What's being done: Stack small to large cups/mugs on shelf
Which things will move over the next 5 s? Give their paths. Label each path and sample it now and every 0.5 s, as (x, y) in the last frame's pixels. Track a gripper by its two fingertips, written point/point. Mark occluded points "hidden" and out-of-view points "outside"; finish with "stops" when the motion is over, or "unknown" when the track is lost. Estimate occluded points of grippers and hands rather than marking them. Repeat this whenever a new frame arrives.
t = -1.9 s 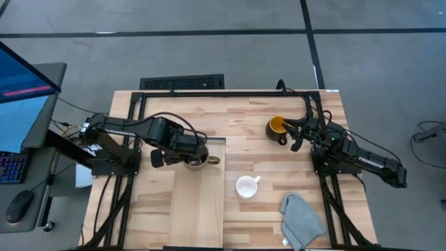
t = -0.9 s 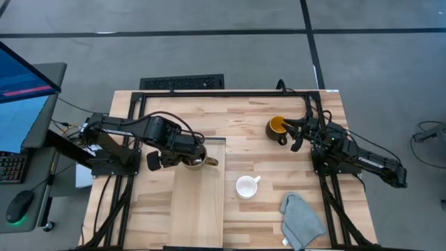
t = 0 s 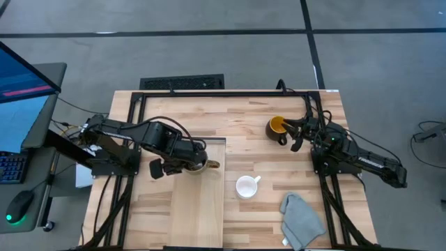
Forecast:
robot's left gripper: (182, 171)/(191, 168) (180, 169)/(188, 166) (179, 165)/(188, 162) (180, 148)/(189, 147) (171, 103)/(179, 108) (166, 121)/(173, 127) (171, 136)/(175, 143) (170, 142)/(172, 149) (170, 147)/(170, 155) (172, 143)/(173, 152) (173, 140)/(174, 148)

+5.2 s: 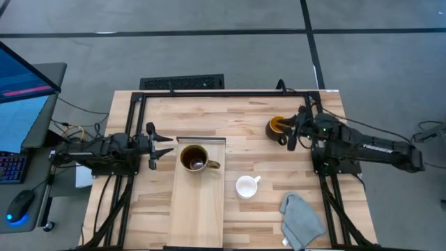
black mug with yellow interior: (277, 130) (277, 130) (277, 130) (277, 130) (277, 130) (277, 130) (274, 129) (268, 130) (260, 135) (259, 150) (258, 172)
robot's right gripper: (275, 124)/(277, 120) (275, 120)/(278, 114) (280, 128)/(286, 122) (284, 137)/(290, 133) (281, 141)/(288, 137) (276, 141)/(282, 137) (278, 139)/(281, 137) (273, 140)/(275, 137) (270, 143)/(272, 140) (271, 160)/(272, 156) (273, 181)/(273, 177)

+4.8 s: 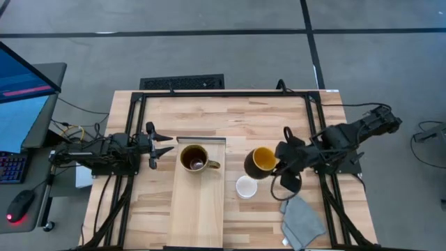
black mug with yellow interior: (261, 163) (254, 185) (237, 199) (215, 195) (210, 192) (206, 195) (203, 197) (201, 198) stops
robot's right gripper: (275, 172)/(276, 168) (268, 192)/(269, 188) (253, 204)/(253, 199) (233, 197)/(233, 192) (226, 192)/(225, 188) (225, 200)/(224, 195) (219, 199)/(218, 195) (216, 198)/(215, 193) stops

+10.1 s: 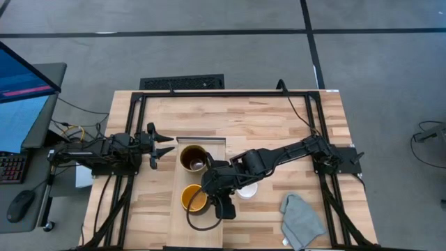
robot's right gripper: (212, 205)/(210, 192) (212, 205)/(211, 192) (212, 205)/(211, 192) (211, 204)/(211, 189) (214, 201)/(213, 186) (215, 205)/(214, 190) (215, 205)/(215, 190) (216, 207)/(216, 192) (215, 202)/(215, 187) (229, 198)/(229, 183) (240, 187)/(239, 173)

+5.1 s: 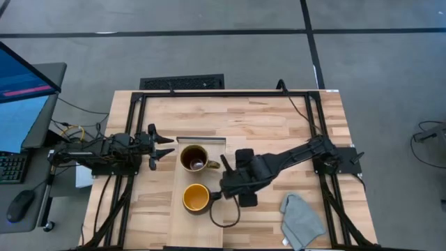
robot's right gripper: (241, 186)/(239, 171) (245, 168)/(246, 152) (266, 150)/(269, 135) (262, 162)/(263, 149) (261, 161)/(262, 148) (261, 163)/(262, 150) (260, 164)/(262, 151) (263, 176)/(263, 164) (259, 182)/(257, 169) (256, 185)/(254, 173) (255, 191)/(253, 183)

